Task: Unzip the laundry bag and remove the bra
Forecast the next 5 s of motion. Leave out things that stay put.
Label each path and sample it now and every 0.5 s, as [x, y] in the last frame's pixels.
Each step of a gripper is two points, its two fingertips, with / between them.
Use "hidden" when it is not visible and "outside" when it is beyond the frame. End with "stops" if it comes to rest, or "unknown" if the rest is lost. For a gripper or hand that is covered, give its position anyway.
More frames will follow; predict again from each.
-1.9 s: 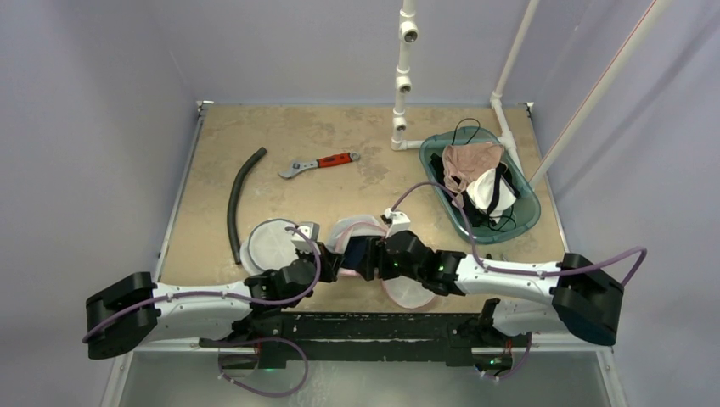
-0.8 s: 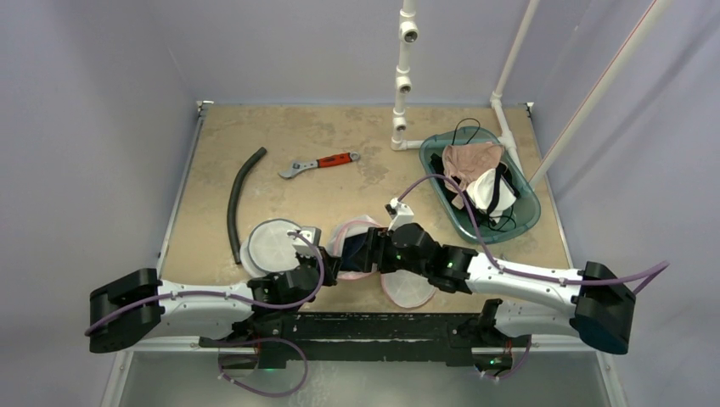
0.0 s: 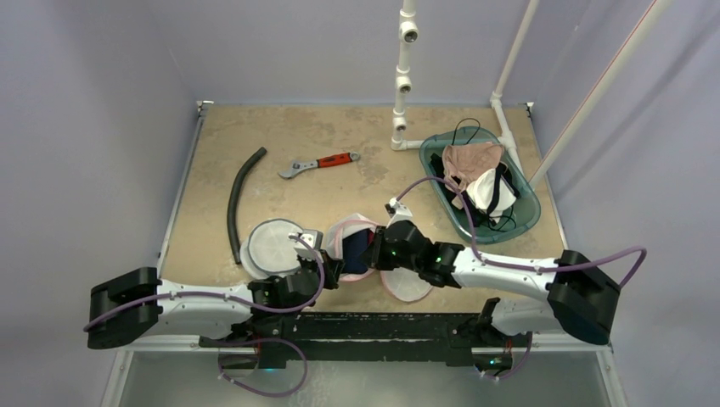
navy blue bra: [357, 250] [360, 241] [357, 223] [360, 206] [372, 191] [385, 176] [378, 208] [371, 251] [371, 258] [368, 249] [373, 238]
robot's left gripper: [343, 259]/[344, 259] [334, 255]/[335, 255] [330, 252]/[331, 252] [320, 247]/[338, 246] [314, 235]/[337, 234] [329, 214]/[354, 230] [325, 192]/[342, 234] [349, 175]/[364, 238] [365, 208]/[370, 252] [363, 226]/[364, 229] [359, 212]/[360, 215]
robot's right gripper: [360, 257]/[362, 257] [369, 236]/[369, 236] [367, 221]/[367, 221] [379, 195]/[379, 195] [391, 187]/[391, 187] [412, 174]/[412, 174] [409, 217]/[409, 217] [408, 248]/[408, 248] [408, 251]/[408, 251] [408, 254]/[410, 214] [399, 240]/[405, 201]

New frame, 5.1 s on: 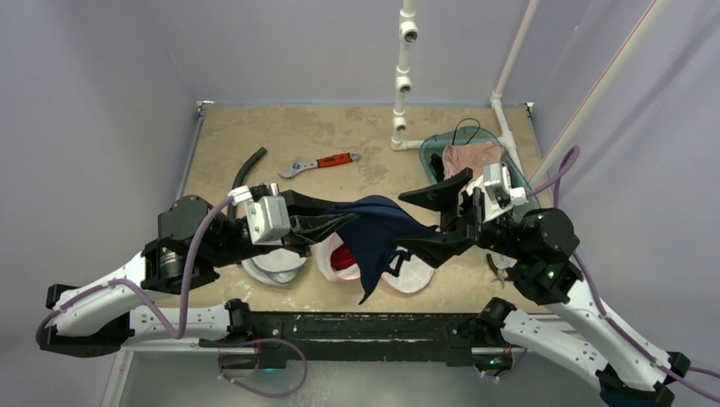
navy blue bra: [376, 235] [381, 215] [417, 176] [453, 152] [482, 131] [468, 154] [466, 168] [467, 174] stops
robot's left gripper: [362, 207]/[363, 210] [370, 194]/[371, 197] [294, 165]/[329, 189] [275, 194]/[308, 195] [298, 209]/[330, 208] [311, 219]/[343, 219] [316, 225]/[346, 225] [320, 229]/[350, 230] [320, 230]/[351, 230] [318, 234]/[349, 234] [324, 238]/[355, 240]
robot's right gripper: [393, 233]/[398, 195] [377, 214]/[377, 213] [415, 168]/[415, 168] [460, 138]/[460, 138] [484, 118]/[484, 118] [472, 149]/[473, 149] [466, 169]/[467, 169] [464, 165]/[481, 178] [475, 148]/[492, 161] [464, 156]/[486, 173] [486, 164]/[509, 183]

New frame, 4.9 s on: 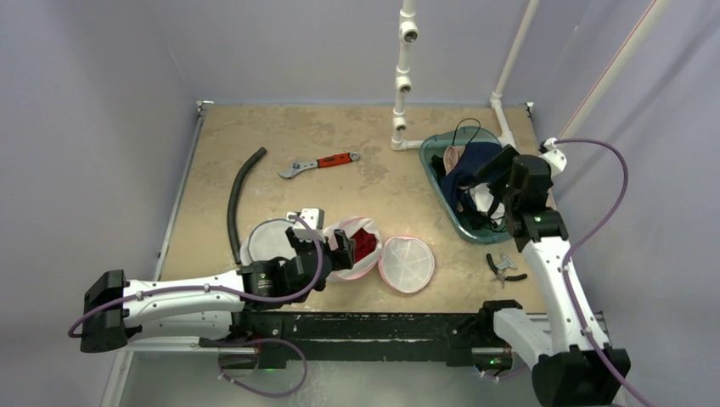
robot's left gripper: [323, 237]/[354, 240] [326, 238]/[355, 241] [322, 243]/[351, 247] [321, 249]/[347, 252] [321, 255]/[342, 256] [321, 260]/[333, 260] [326, 263]/[331, 263] [327, 264]/[330, 264] [332, 265]/[333, 265] stops
robot's right gripper: [484, 166]/[509, 187] [457, 143]/[466, 151] [453, 164]/[466, 175] [399, 184]/[413, 182] [358, 245]/[375, 237] [358, 243]/[378, 236] [359, 242]/[378, 237] [355, 241]/[374, 235] [356, 242]/[380, 241] [376, 247]/[380, 248] [388, 254]/[390, 255]

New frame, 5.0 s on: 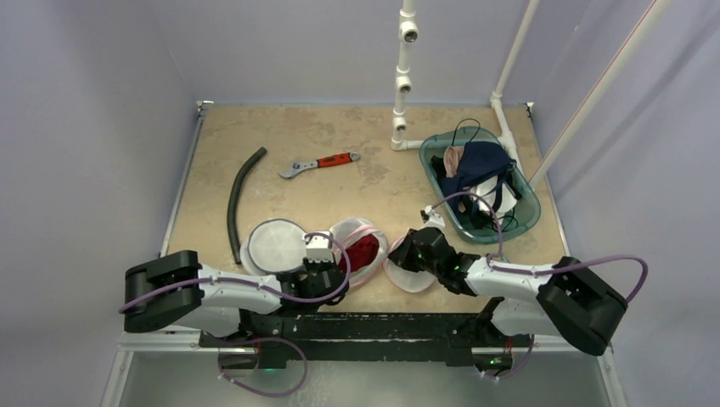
white mesh laundry bag with pink trim: [381, 256] [387, 255] [386, 255] [385, 255] [385, 255] [385, 253] [377, 241] [374, 241] [374, 239] [370, 237] [375, 252]
red bra: [359, 253] [360, 253] [360, 253] [361, 255] [363, 256] [366, 251] [371, 243] [365, 245] [364, 237] [366, 223] [390, 194]
robot's left gripper: [336, 266]/[338, 266] [339, 266]/[340, 266] [340, 265]/[341, 265] [340, 266]/[341, 266] [341, 266]/[342, 266] [342, 266]/[343, 266] [339, 263]/[340, 263] [336, 238]/[337, 238] [321, 216]/[323, 215] [328, 220]/[329, 220] [327, 227]/[328, 227]
robot's right gripper: [389, 255]/[391, 255] [382, 224]/[397, 225] [354, 246]/[377, 244] [357, 248]/[378, 248] [364, 251]/[381, 251] [376, 247]/[376, 247] [379, 233]/[379, 233] [372, 242]/[372, 242] [372, 239]/[372, 239] [378, 227]/[378, 226] [408, 187]/[408, 187]

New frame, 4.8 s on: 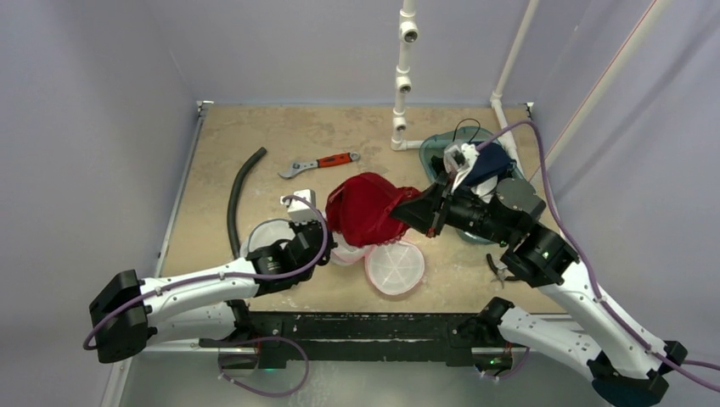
red bra: [369, 209] [432, 164] [474, 150] [486, 169] [492, 186] [506, 193] [511, 195] stops
robot's left gripper: [329, 222]/[330, 221] [326, 233]/[327, 233] [331, 243]/[332, 242] [337, 246]/[338, 245] [340, 251]/[342, 251] [342, 253]/[343, 252] [342, 251]/[343, 251] [341, 252]/[343, 252] [332, 240]/[351, 243] [404, 284]/[417, 305] [422, 275]/[433, 295]
robot's right gripper: [390, 206]/[390, 206] [445, 163]/[445, 163] [494, 148]/[494, 148] [495, 178]/[495, 178] [487, 192]/[498, 206] [501, 175]/[520, 199] [500, 188]/[514, 206] [484, 177]/[501, 195] [401, 188]/[427, 196] [444, 183]/[469, 198] [450, 188]/[473, 204]

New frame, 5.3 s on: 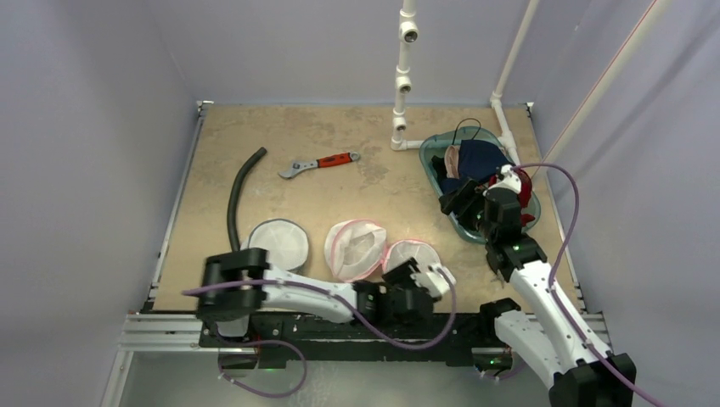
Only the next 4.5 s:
white mesh laundry bag with pink trim: [384, 259] [384, 259] [384, 259] [386, 228] [389, 211] [393, 218] [395, 223] [390, 227] [382, 228] [374, 229]
robot's left gripper: [405, 268]/[419, 286] [329, 225]/[351, 230] [330, 239]/[349, 242] [339, 238]/[340, 238] [339, 205]/[340, 205] [335, 230]/[337, 231] [354, 223]/[373, 235] [413, 243]/[428, 264] [420, 237]/[422, 239] [402, 234]/[404, 235]
robot's right gripper: [441, 198]/[464, 210] [427, 227]/[448, 237] [420, 251]/[436, 258] [422, 233]/[422, 233] [445, 169]/[445, 169] [448, 195]/[448, 195] [444, 201]/[444, 201] [437, 204]/[437, 204] [433, 205]/[436, 206] [434, 195]/[459, 198]

